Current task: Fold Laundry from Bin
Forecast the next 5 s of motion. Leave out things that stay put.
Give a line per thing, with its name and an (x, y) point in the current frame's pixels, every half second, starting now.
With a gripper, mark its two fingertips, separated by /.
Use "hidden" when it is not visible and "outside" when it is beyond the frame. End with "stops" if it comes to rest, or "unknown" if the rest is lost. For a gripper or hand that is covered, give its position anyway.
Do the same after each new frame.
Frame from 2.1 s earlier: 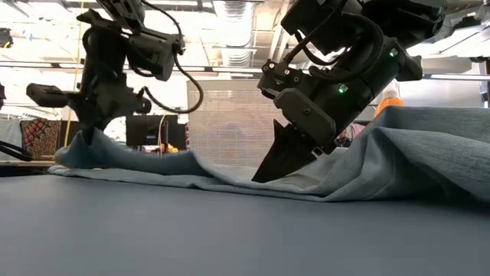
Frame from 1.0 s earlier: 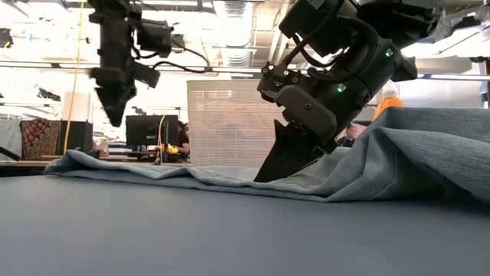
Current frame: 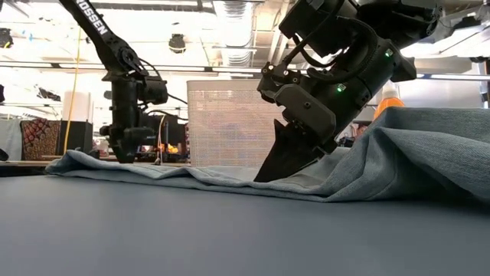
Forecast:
robot's left gripper: (123, 163)/(128, 165) (131, 169)/(135, 171) (136, 164)/(137, 164) (134, 157)/(134, 157) (116, 138)/(118, 142) (124, 136)/(126, 140) (130, 141)/(133, 143) (83, 134)/(83, 132) (71, 148)/(60, 148) (52, 162)/(38, 163) (56, 154)/(56, 154)

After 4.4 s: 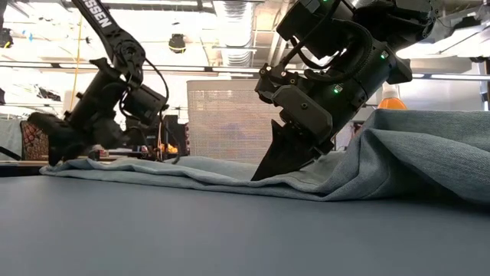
light blue jeans: (331, 171) (329, 170) (327, 170) (325, 169) (325, 169) (325, 170) (326, 170) (319, 175) stops
robot's left gripper: (54, 159)/(41, 159) (54, 159)/(53, 159) (37, 146)/(36, 146) (46, 134)/(33, 135) (66, 124)/(58, 126) (128, 173)/(126, 174) (118, 181)/(118, 181) (119, 154)/(119, 154) (126, 145)/(126, 146) (120, 146)/(120, 147) (134, 107)/(138, 111)
robot's right gripper: (262, 195)/(264, 194) (262, 194)/(264, 194) (251, 185)/(253, 185) (256, 127)/(257, 126) (294, 155)/(296, 155) (299, 172)/(300, 171) (311, 183)/(312, 183) (285, 146)/(286, 146) (278, 172)/(279, 172) (280, 132)/(280, 133) (283, 157)/(284, 157)

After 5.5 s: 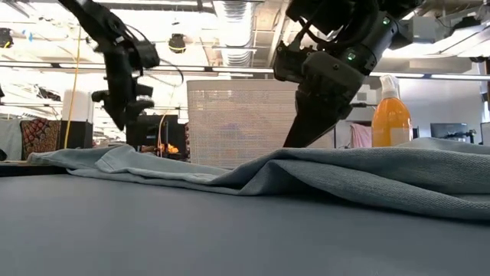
robot's left gripper: (121, 130)/(129, 133) (116, 146)/(123, 151) (112, 167)/(119, 171) (117, 171)/(117, 171) (133, 144)/(133, 144) (126, 132)/(131, 137) (156, 113)/(163, 111) (203, 81)/(200, 76) (286, 31)/(272, 24) (274, 159)/(260, 174) (251, 192)/(244, 202)
robot's right gripper: (283, 154)/(284, 154) (284, 154)/(284, 155) (288, 154)/(288, 154) (289, 154)/(289, 154) (285, 154)/(285, 154) (284, 149)/(284, 149) (352, 78)/(350, 80) outside outside outside outside

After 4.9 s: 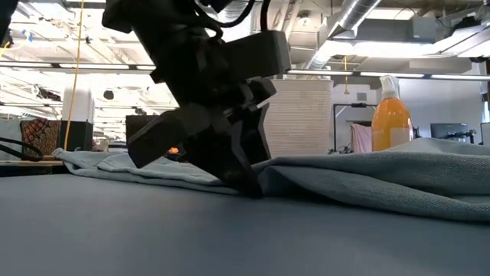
light blue jeans: (318, 177) (317, 179) (315, 179) (315, 179) (317, 178) (318, 176) (318, 176) (319, 174) (327, 164) (340, 145) (347, 126)
robot's left gripper: (267, 184)/(256, 201) (193, 201)/(193, 201) (189, 203)/(189, 203) (188, 204)/(188, 204) (186, 206)/(186, 206) (186, 206)/(186, 206) (185, 208)/(185, 208) (186, 208)/(186, 208) (188, 209)/(188, 209) (219, 200)/(219, 200) (215, 62)/(204, 60)

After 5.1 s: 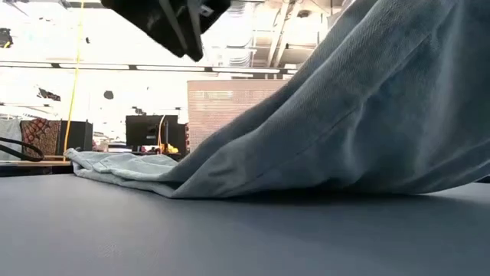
light blue jeans: (348, 123) (323, 108) (315, 104) (324, 111) (328, 118) (375, 172) (348, 161) (272, 153) (255, 160) (238, 167) (220, 173)
robot's left gripper: (204, 59)/(192, 57) (259, 150)/(259, 151) (351, 163)/(351, 163) (456, 83)/(456, 83) (458, 94)/(458, 94) (218, 137)/(218, 137) (160, 54)/(160, 54) (145, 28)/(145, 28) (143, 32)/(143, 32) (141, 36)/(141, 36) (139, 81)/(139, 81)
robot's right gripper: outside outside outside outside outside outside outside (177, 48)/(176, 47) (158, 81)/(158, 79) (167, 87)/(167, 75) (240, 28)/(234, 41)

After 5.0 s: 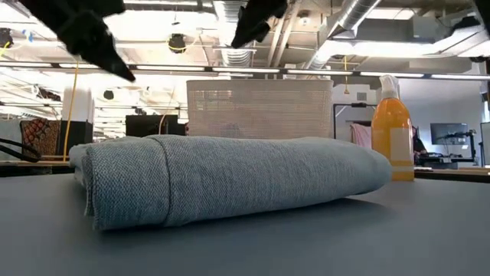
light blue jeans: (220, 173) (220, 173) (220, 174) (232, 177) (291, 182) (329, 182) (330, 183) (315, 182) (238, 174) (226, 172) (226, 172)
robot's left gripper: (139, 81)/(139, 81) (159, 128)/(159, 128) (165, 149)/(165, 149) (163, 151)/(163, 151) (156, 151)/(156, 151) (186, 109)/(186, 109) (182, 141)/(183, 141) (159, 197)/(159, 197) (45, 183)/(45, 183) (7, 113)/(7, 113) (91, 118)/(90, 118)
robot's right gripper: (240, 28)/(234, 41) (272, 71)/(271, 72) (389, 152)/(341, 130) (339, 193)/(319, 168) outside outside outside outside (411, 170)/(409, 169) (333, 114)/(333, 114) (365, 98)/(365, 98)

